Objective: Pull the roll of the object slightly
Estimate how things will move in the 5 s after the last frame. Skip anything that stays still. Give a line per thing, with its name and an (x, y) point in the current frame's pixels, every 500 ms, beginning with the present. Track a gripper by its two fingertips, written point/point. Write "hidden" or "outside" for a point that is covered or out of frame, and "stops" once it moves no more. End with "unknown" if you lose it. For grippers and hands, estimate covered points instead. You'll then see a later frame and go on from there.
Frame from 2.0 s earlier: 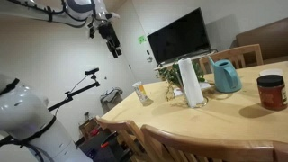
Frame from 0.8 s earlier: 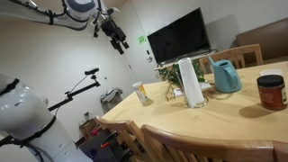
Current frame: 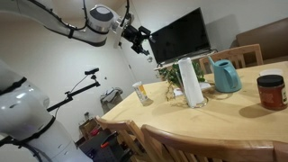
gripper: (155, 43)/(148, 54) (167, 44)/(159, 55) (180, 45)/(170, 57) (180, 46)/(170, 58) (190, 31)/(180, 48) (194, 38)/(184, 54) (197, 42)/(187, 58) (194, 51)/(184, 64) (196, 55)/(185, 66) (202, 51)/(190, 64) (201, 53)/(190, 65)

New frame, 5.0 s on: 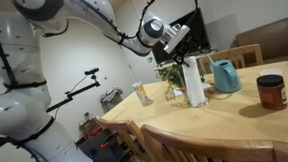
gripper: (201, 53)/(190, 65) (201, 56)/(189, 68) (201, 59)/(190, 70) (199, 63)/(196, 67) (204, 61)/(197, 67) (210, 56)/(197, 68) (211, 54)/(199, 67) (225, 53)/(209, 67) (235, 48)/(216, 63) (234, 39)/(221, 58) (230, 41)/(221, 60)

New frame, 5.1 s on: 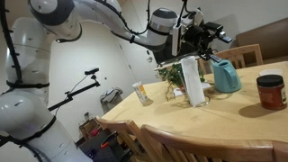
gripper: (230, 41)/(221, 60) (222, 52)/(213, 64) (211, 70)/(207, 71) (214, 73)/(213, 69) (211, 68)/(210, 63) (206, 65)/(204, 60) (203, 68)/(201, 62) (201, 70)/(200, 64) (200, 70)/(199, 65) (198, 71)/(197, 66) (198, 71)/(197, 69)

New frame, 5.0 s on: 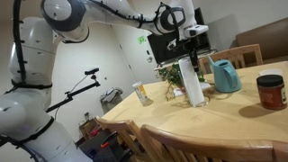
white paper towel roll: (192, 82) (191, 82) (194, 82) (195, 82) (199, 81) (204, 80) (208, 81) (211, 84) (211, 86) (207, 86) (204, 87)
gripper: (198, 71)/(197, 69) (196, 71)/(196, 71) (199, 71)/(199, 71) (206, 72)/(206, 72) (212, 70)/(212, 70) (221, 66)/(221, 66) (231, 67)/(231, 67) (243, 77)/(243, 77) (249, 84)/(250, 82) (246, 86)/(247, 78) (252, 80)/(254, 68)

